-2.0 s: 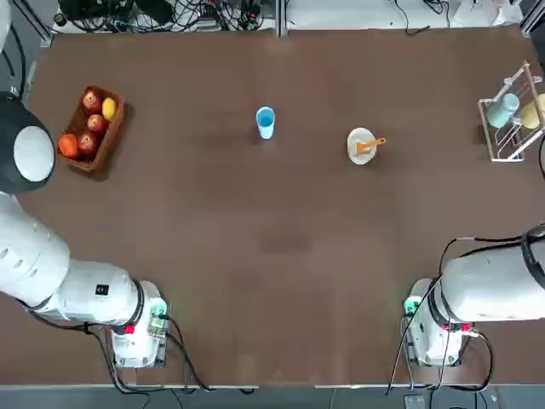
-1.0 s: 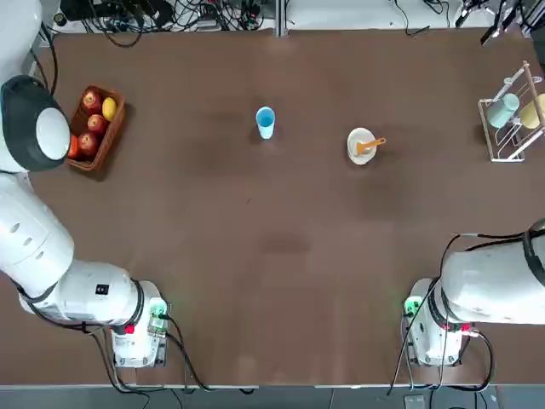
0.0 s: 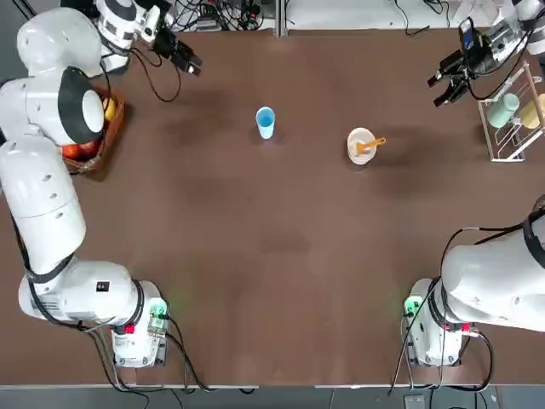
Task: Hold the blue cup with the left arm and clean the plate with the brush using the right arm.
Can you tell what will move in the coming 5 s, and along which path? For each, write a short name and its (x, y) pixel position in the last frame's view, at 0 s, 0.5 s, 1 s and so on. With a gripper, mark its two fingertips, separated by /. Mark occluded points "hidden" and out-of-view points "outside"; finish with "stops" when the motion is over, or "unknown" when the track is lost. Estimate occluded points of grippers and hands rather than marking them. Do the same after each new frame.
left gripper: (202, 62)/(198, 75) (220, 77)/(216, 95) (235, 95)/(231, 116) (244, 104)/(240, 126) (253, 110)/(251, 133) (264, 115)/(262, 138) (269, 115)/(267, 136) (273, 118)/(272, 136) stops
right gripper: (428, 84)/(436, 104) (414, 104)/(417, 122) (401, 122)/(403, 139) (393, 129)/(395, 144) (386, 134)/(388, 146) (383, 138)/(385, 149) (380, 139)/(382, 149) (380, 140)/(381, 148) stops

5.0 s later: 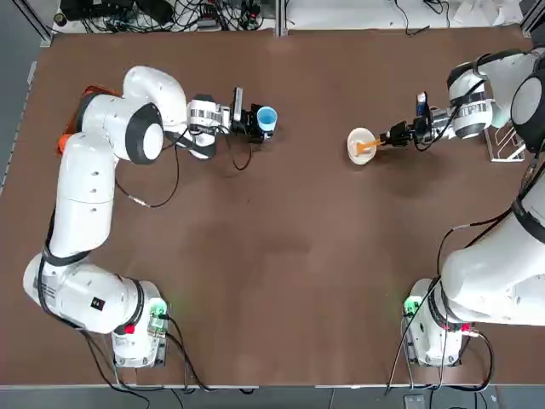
orange-handled brush: (367, 146) (367, 146) (367, 146) (367, 146) (366, 146) (364, 142) (363, 132) (358, 127) (347, 125) (328, 113) (311, 108)
right gripper: (379, 137)/(381, 144) (378, 138)/(380, 144) (378, 138)/(380, 144) (378, 139)/(379, 143) (376, 139)/(377, 143) (376, 136)/(377, 140) (376, 124)/(377, 129) (371, 115)/(374, 119) (359, 107)/(361, 111) (334, 97)/(337, 99) (315, 93)/(318, 95)

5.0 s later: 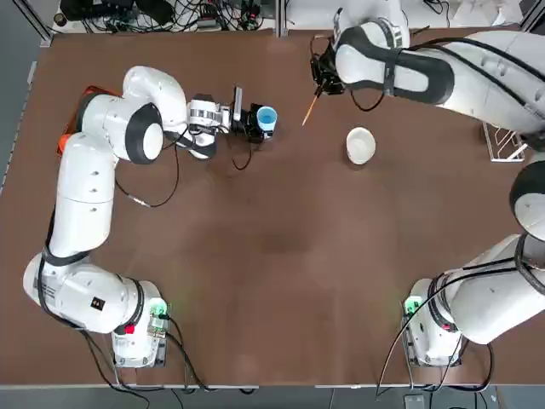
orange-handled brush: (311, 108) (296, 109) (282, 111) (270, 111) (269, 106) (269, 106) (269, 109) (269, 112) (271, 116) (267, 117) (265, 116)
right gripper: (315, 93)/(318, 95) (299, 97)/(302, 98) (283, 100)/(286, 102) (270, 102)/(273, 103) (269, 95)/(273, 97) (269, 94)/(273, 96) (270, 97)/(273, 99) (270, 101)/(273, 102) (271, 106)/(274, 107) (267, 107)/(270, 108) (265, 105)/(268, 107)

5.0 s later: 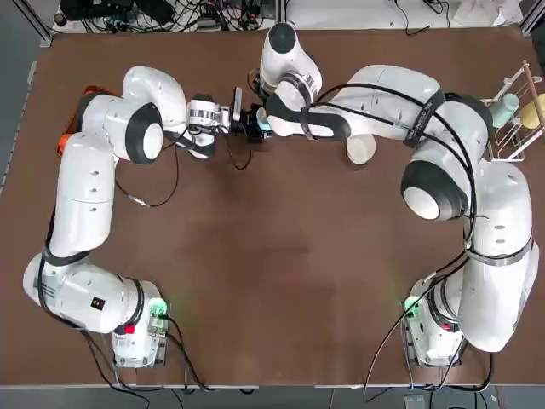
orange-handled brush: (265, 116) (267, 113) (270, 114) (270, 117) (268, 118) (265, 117) (269, 115) (272, 115) (273, 114) (275, 108) (283, 90)
right gripper: (265, 105)/(268, 107) (268, 102)/(271, 103) (270, 104)/(274, 105) (270, 107)/(274, 109) (267, 109)/(270, 111) (265, 106)/(268, 107) (269, 103)/(272, 105) (272, 103)/(275, 105) (274, 99)/(277, 101) (277, 90)/(280, 92) (287, 69)/(290, 70)

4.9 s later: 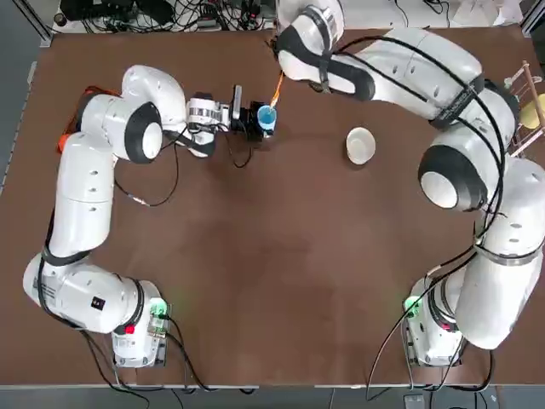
orange-handled brush: (277, 93) (309, 77) (334, 82) (355, 91) (376, 100) (378, 111) (376, 122) (372, 131) (369, 137) (367, 140) (366, 142)
left gripper: (274, 116)/(273, 133) (273, 107)/(271, 129) (272, 102)/(270, 127) (271, 100)/(269, 124) (270, 97)/(268, 122) (248, 96)/(245, 119) (221, 95)/(216, 117) (189, 89)/(185, 108) (164, 73)/(162, 84) (153, 52)/(151, 58) (145, 38)/(142, 43)
right gripper: (280, 72)/(284, 74) (313, 54)/(317, 56) (339, 57)/(343, 60) (362, 67)/(366, 69) (385, 76)/(389, 79) (389, 89)/(393, 92) (389, 103)/(392, 107) (387, 113)/(389, 117) (383, 120)/(386, 125) (381, 125)/(383, 130) (380, 128)/(382, 132)

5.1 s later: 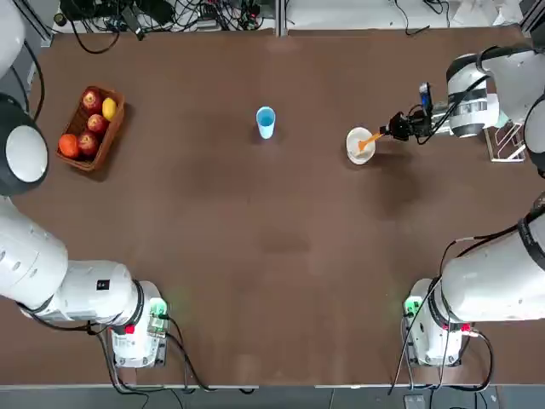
right gripper: (380, 129)/(381, 133) (379, 130)/(381, 134) (377, 131)/(379, 135) (376, 135)/(378, 139) (374, 138)/(376, 143) (374, 136)/(377, 147) (376, 133)/(381, 147) (378, 124)/(384, 140) (383, 115)/(392, 131) (389, 107)/(400, 122) (393, 102)/(405, 117)

